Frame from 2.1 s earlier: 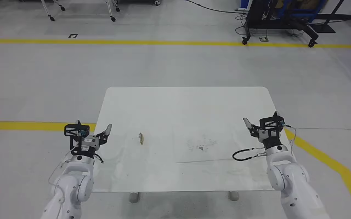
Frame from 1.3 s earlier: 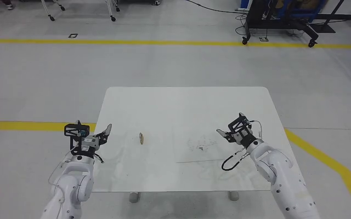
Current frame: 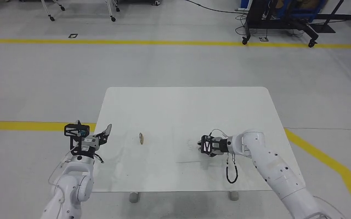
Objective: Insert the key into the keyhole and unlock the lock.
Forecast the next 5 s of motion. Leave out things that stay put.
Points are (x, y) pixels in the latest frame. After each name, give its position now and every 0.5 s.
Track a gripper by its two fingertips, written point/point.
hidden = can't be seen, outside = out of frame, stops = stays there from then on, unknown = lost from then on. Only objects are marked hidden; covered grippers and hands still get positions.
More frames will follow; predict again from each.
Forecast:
small metal key: (200, 148) (201, 140) (200, 137) (200, 137) (200, 137) (200, 137) (200, 137) (207, 131) (207, 126) (199, 125) (194, 120)
clear plastic sheet: (203, 142) (202, 133) (202, 130) (202, 130) (202, 130) (202, 132) (202, 135) stops
robot's left gripper: (79, 122)/(115, 126) (79, 122)/(115, 126) (79, 122)/(115, 126) (122, 92)/(152, 110) (173, 98)/(185, 125) (176, 109)/(183, 135) (174, 111)/(182, 136) (173, 110)/(182, 135) (157, 86)/(174, 109) (141, 77)/(165, 94) (127, 78)/(152, 87)
robot's right gripper: (199, 151)/(199, 144) (199, 140)/(199, 140) (199, 138)/(199, 138) (199, 138)/(199, 138) (199, 138)/(199, 138) (199, 138)/(199, 138) (199, 138)/(199, 138) (202, 129)/(202, 129) (217, 128)/(217, 128) (204, 127)/(204, 126) (195, 117)/(195, 117)

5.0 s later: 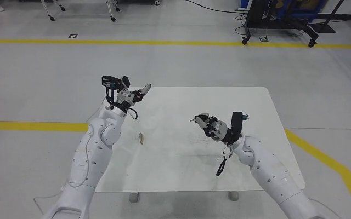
small metal key: (194, 120) (185, 118) (186, 115) (189, 112) (188, 110) (187, 108) (186, 106) (185, 103) (184, 102) (182, 116) (181, 126)
robot's left gripper: (127, 78)/(152, 87) (153, 89)/(166, 110) (172, 94)/(179, 108) (177, 97)/(181, 111) (183, 103)/(184, 111) (186, 106)/(187, 111) (186, 107)/(186, 108) (183, 101)/(183, 101) (186, 100)/(186, 100) (179, 117)/(179, 117) (182, 125)/(182, 125)
robot's right gripper: (195, 117)/(195, 117) (188, 113)/(188, 113) (191, 110)/(191, 109) (193, 108)/(193, 108) (190, 105)/(190, 105) (189, 105)/(189, 105) (190, 104)/(190, 104) (188, 110)/(189, 103) (190, 116)/(192, 102) (184, 135)/(186, 115) (184, 132)/(184, 123)

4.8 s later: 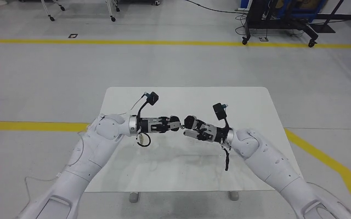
small metal key: (181, 126) (182, 126) (183, 126) (189, 121) (198, 115) (201, 113) stops
robot's left gripper: (181, 124)/(181, 124) (182, 124)/(182, 124) (184, 124)/(184, 124) (177, 114)/(179, 120) (156, 99)/(167, 115) (134, 123)/(150, 141) (132, 143)/(154, 153) (131, 139)/(152, 148) (134, 138)/(149, 143) (139, 138)/(145, 141) (138, 136)/(149, 140)
robot's right gripper: (186, 134)/(185, 120) (184, 129)/(184, 124) (183, 128)/(183, 126) (187, 123)/(187, 123) (202, 114)/(202, 114) stops

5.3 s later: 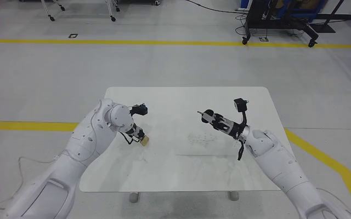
small metal key: (201, 113) (201, 113) (197, 113) (190, 113) (184, 112) (184, 112) (188, 109) (191, 105) (183, 107) (175, 108) (170, 110)
brass padlock: (143, 140) (150, 119) (152, 103) (151, 91) (150, 89) (150, 89) (152, 92) (156, 98) (158, 104) (160, 111) (162, 113)
robot's left gripper: (143, 138)/(144, 138) (149, 130)/(149, 130) (152, 103)/(152, 103) (149, 89)/(149, 89) (149, 89)/(149, 89) (149, 89)/(149, 89) (149, 89)/(149, 89) (159, 103)/(159, 103) (169, 119)/(169, 119) (171, 118)/(171, 118) (164, 107)/(164, 106)
robot's right gripper: (202, 114)/(202, 114) (202, 114)/(202, 114) (202, 114)/(202, 114) (189, 113)/(189, 113) (186, 113)/(186, 113) (186, 113)/(186, 113) (186, 113)/(186, 113) (197, 102)/(197, 102) (180, 100)/(179, 100) (171, 106)/(171, 106) (174, 106)/(174, 106)

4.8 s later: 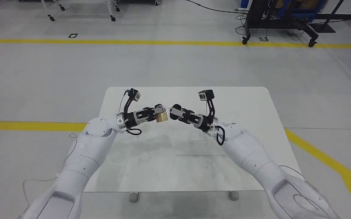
small metal key: (169, 109) (171, 111) (173, 112) (175, 114) (175, 113) (175, 112) (174, 112) (171, 113) (171, 113) (174, 109) (178, 105)
brass padlock: (161, 114) (163, 111) (165, 108) (167, 105) (167, 104) (166, 104) (166, 103) (167, 104) (167, 105) (166, 103) (164, 99)
robot's left gripper: (165, 109)/(165, 109) (163, 104)/(163, 104) (168, 98)/(168, 98) (169, 99)/(169, 99) (168, 98)/(168, 98) (168, 99)/(168, 98) (167, 98)/(167, 98) (169, 100)/(169, 100) (167, 98)/(167, 98) (170, 100)/(170, 100) (164, 93)/(164, 93)
robot's right gripper: (170, 110)/(170, 110) (173, 107)/(173, 107) (177, 114)/(177, 114) (176, 115)/(176, 115) (175, 113)/(175, 113) (175, 112)/(175, 112) (176, 112)/(176, 112) (174, 111)/(174, 111) (173, 111)/(173, 111) (175, 110)/(175, 110) (180, 104)/(179, 104)

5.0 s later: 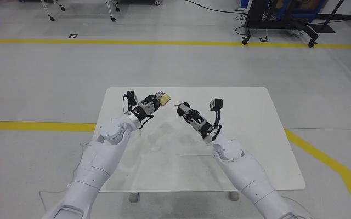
brass padlock: (164, 99) (164, 98) (169, 96) (170, 98) (172, 99) (172, 99) (169, 97) (168, 96) (169, 97) stops
robot's left gripper: (164, 93)/(164, 93) (164, 92)/(164, 92) (169, 90)/(169, 90) (171, 91)/(171, 91) (172, 92)/(172, 92) (173, 93)/(173, 93) (169, 91)/(169, 91) (167, 90)/(167, 90) (169, 90)/(168, 90) stops
robot's right gripper: (180, 104)/(179, 104) (182, 101)/(182, 101) (181, 100)/(181, 100) (185, 98)/(185, 98) (183, 100)/(183, 100) (182, 100)/(183, 100) (181, 101)/(181, 101) (180, 101)/(180, 101) (179, 100)/(179, 100) (180, 99)/(180, 100) (181, 98)/(181, 98)

